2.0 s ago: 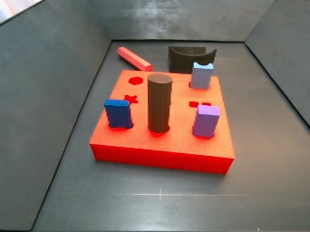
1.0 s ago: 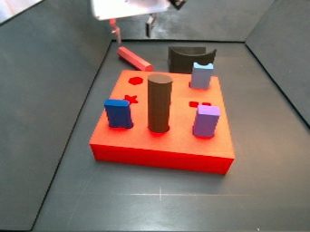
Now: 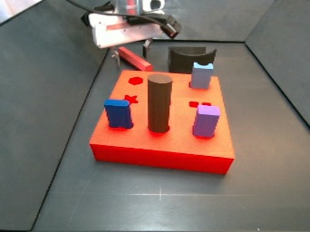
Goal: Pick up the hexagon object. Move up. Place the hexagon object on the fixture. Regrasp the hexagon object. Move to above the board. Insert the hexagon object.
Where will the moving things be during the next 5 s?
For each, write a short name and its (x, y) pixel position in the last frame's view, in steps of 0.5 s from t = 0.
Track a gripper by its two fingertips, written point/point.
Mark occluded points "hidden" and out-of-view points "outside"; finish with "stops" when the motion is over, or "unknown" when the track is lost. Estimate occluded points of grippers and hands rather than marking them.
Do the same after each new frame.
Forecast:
red hexagonal peg: (135, 59) (133, 59) (131, 59) (130, 57) (129, 47) (129, 32) (128, 15) (129, 2) (136, 0) (147, 1) (161, 2)
gripper: (145, 59)/(121, 65) (137, 62)/(127, 65) (135, 62)/(125, 65) (135, 60)/(124, 63) (134, 49)/(123, 51) (134, 35)/(123, 38) (133, 19)/(121, 21) (132, 1)/(119, 3) (144, 3)/(129, 4) (159, 5)/(144, 5) (174, 6)/(159, 7)

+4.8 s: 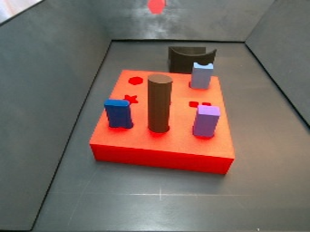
red hexagonal peg: (156, 2) (168, 1) (179, 1) (191, 0) (195, 11) (195, 34) (195, 47) stops
gripper: (168, 6)/(153, 6) (181, 6)/(166, 7) (192, 6)/(176, 7) (201, 6)/(186, 6) (202, 21)/(188, 21) (200, 45)/(187, 45) (207, 57)/(179, 56) (213, 37)/(182, 37) (218, 17)/(186, 17) outside outside

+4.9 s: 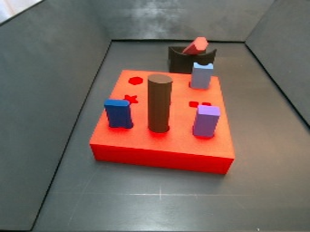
red hexagonal peg: (194, 49) (194, 49) (194, 49) (194, 49) (194, 49) (194, 49) (194, 49) (194, 41) (196, 28) (197, 15) hidden
gripper: outside outside outside outside outside outside (217, 17)/(183, 16) (212, 41)/(181, 41) (203, 47)/(189, 46) (206, 22)/(192, 21) outside

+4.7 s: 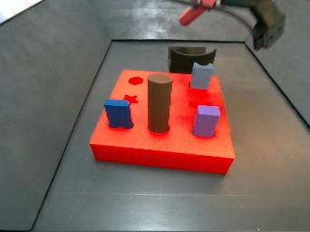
red hexagonal peg: (197, 10) hidden hidden (152, 0) (149, 1) (146, 3) (146, 4) (148, 6) (151, 14) (149, 26) (139, 35)
gripper: (209, 8)/(194, 7) outside outside outside outside outside outside outside outside (160, 6)/(143, 3) (148, 24)/(133, 20)

